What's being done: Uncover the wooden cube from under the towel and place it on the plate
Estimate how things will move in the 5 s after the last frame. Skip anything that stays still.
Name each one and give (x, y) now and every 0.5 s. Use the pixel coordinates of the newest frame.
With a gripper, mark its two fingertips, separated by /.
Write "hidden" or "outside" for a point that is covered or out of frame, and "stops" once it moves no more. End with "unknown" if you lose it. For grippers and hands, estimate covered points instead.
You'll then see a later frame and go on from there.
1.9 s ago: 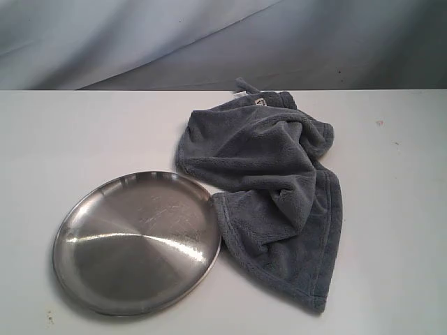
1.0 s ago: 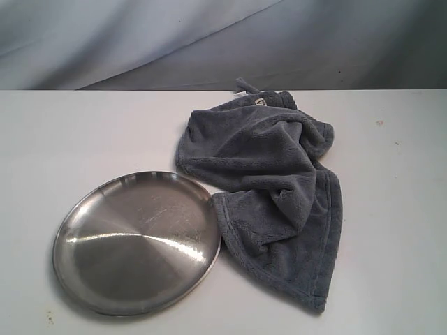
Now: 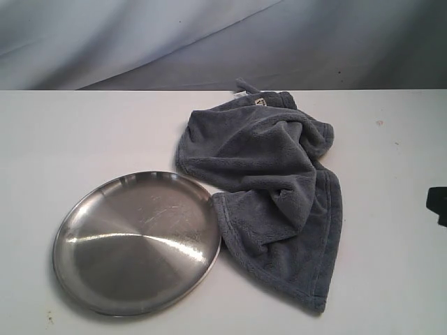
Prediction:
robot's right gripper: (440, 199)/(440, 199) (359, 208)/(359, 208) (270, 199)/(270, 199) (243, 183)/(243, 183) (243, 170)/(243, 170) (259, 171)/(259, 171) (291, 125)/(291, 125) (252, 86)/(252, 86) (197, 119)/(197, 119) (195, 171)/(195, 171) (251, 207)/(251, 207)

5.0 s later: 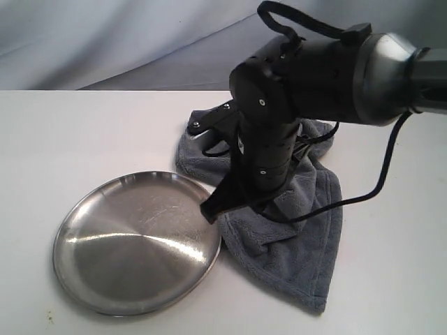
robot's right gripper: (251, 207)/(251, 207) (313, 155)/(313, 155) (287, 96)/(287, 96) (229, 96)/(229, 96) (185, 184)/(185, 184) (253, 197)/(253, 197) (234, 177)/(234, 177) (261, 150)/(261, 150) (277, 127)/(297, 132) (268, 117)/(306, 125) (266, 139)/(303, 145)

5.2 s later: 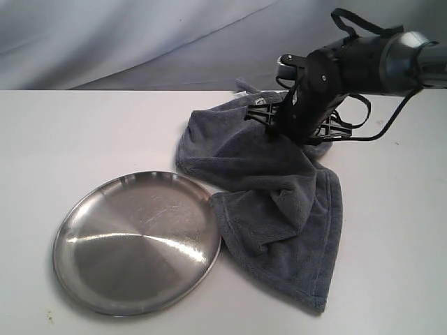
grey towel: (265, 191) (267, 191) (280, 183) (303, 147) (324, 120) (342, 119) (376, 136) (372, 169) (367, 193) (367, 200) (365, 211)
robot's right gripper: (272, 140)/(297, 145) (286, 137)/(288, 138) (299, 82)/(301, 83) (331, 33)/(334, 33) outside outside (439, 5)/(442, 5) (390, 82)/(393, 82) (363, 155)/(365, 155) (347, 198)/(349, 198) (325, 221)/(327, 220)

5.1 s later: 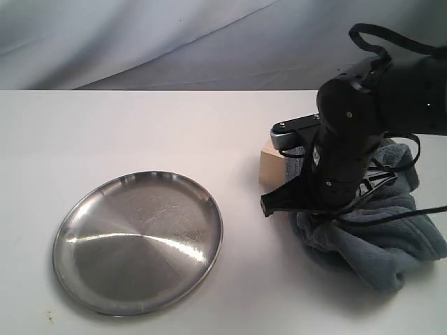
grey towel: (365, 213) (347, 234) (318, 255) (310, 261) (313, 253) stops
wooden cube: (287, 160) (287, 160) (293, 163) (295, 167) stops
robot's right gripper: (316, 223)/(318, 222) (276, 263)/(279, 262) (222, 330)/(225, 328) (241, 295)/(243, 293) (321, 202)/(323, 201) (304, 226)/(354, 209) (333, 194)/(391, 177) (278, 151)/(333, 137) (259, 100)/(308, 90) (264, 102)/(309, 93) (258, 134)/(307, 120)

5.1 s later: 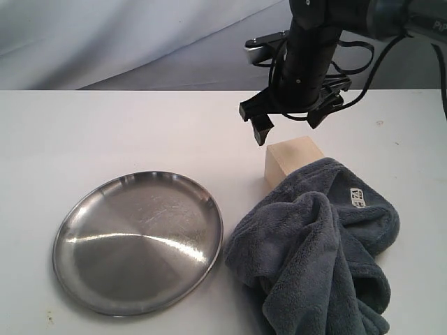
wooden cube: (295, 167) (295, 167) (295, 167) (295, 167) (295, 167) (286, 163) (266, 153) (245, 144) (215, 149) (178, 179) (163, 210)
robot's right gripper: (259, 141)/(307, 126) (259, 155)/(307, 140) (267, 159)/(318, 139) (267, 174)/(317, 154) (273, 172)/(315, 156) (273, 170)/(314, 155) (258, 135)/(301, 122) (249, 121)/(293, 107) (183, 148)/(229, 128) (148, 174)/(197, 151) (133, 210)/(182, 184)

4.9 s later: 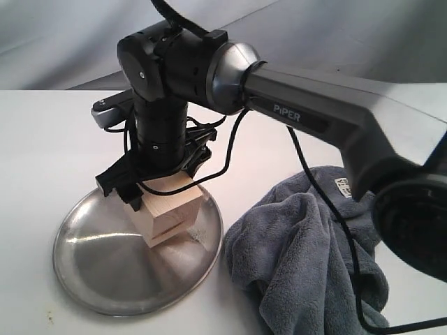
wooden cube: (164, 208) (159, 216) (153, 223) (149, 225) stops
robot's right gripper: (134, 205)/(182, 179) (128, 216)/(178, 191) (119, 220)/(171, 196) (110, 218)/(170, 191) (117, 199)/(168, 176) (156, 209)/(156, 209) (192, 212)/(192, 212) (280, 190)/(280, 190) (377, 168)/(377, 168) outside outside

